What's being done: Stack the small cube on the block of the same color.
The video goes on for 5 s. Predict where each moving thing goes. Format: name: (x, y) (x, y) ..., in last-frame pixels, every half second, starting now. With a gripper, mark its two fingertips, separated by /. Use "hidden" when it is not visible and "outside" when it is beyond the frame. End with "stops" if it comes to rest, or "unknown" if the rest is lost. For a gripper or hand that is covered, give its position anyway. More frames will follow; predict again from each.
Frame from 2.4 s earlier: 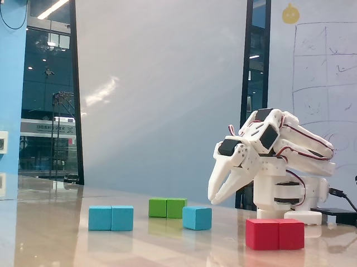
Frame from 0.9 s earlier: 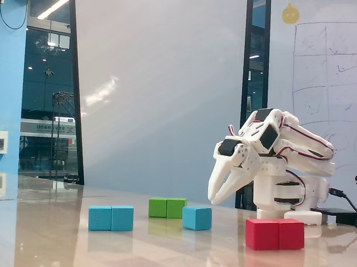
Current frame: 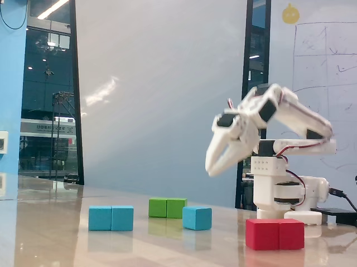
gripper: (209, 172)/(209, 172) (207, 152)/(206, 152) (209, 182)/(209, 182) (211, 193)/(189, 191) (213, 199)/(173, 201) (214, 209)/(179, 213) (204, 212)/(167, 213) (209, 217)/(174, 219) (208, 222)/(190, 224) stops

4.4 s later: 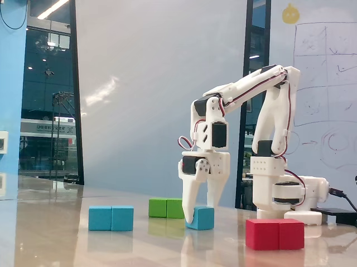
small blue cube: (200, 217) (200, 217) (173, 197) (147, 177) (127, 179) (119, 194) stops
gripper: (208, 222)/(193, 223) (208, 222)/(193, 223) (193, 189)/(177, 188) (164, 161)/(147, 157) (136, 183)/(118, 181) (128, 199)/(110, 197) (127, 200)/(108, 199) (127, 200)/(97, 197) (128, 191)/(66, 185) (123, 188)/(66, 181) (141, 163)/(86, 154)

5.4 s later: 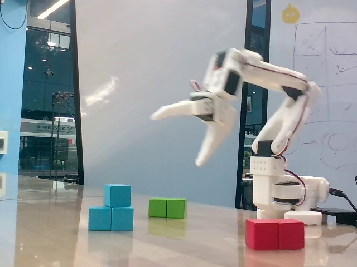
gripper: (197, 158)/(147, 134) (221, 195)/(185, 157) (218, 199)/(189, 163) (216, 202)/(214, 200) stops

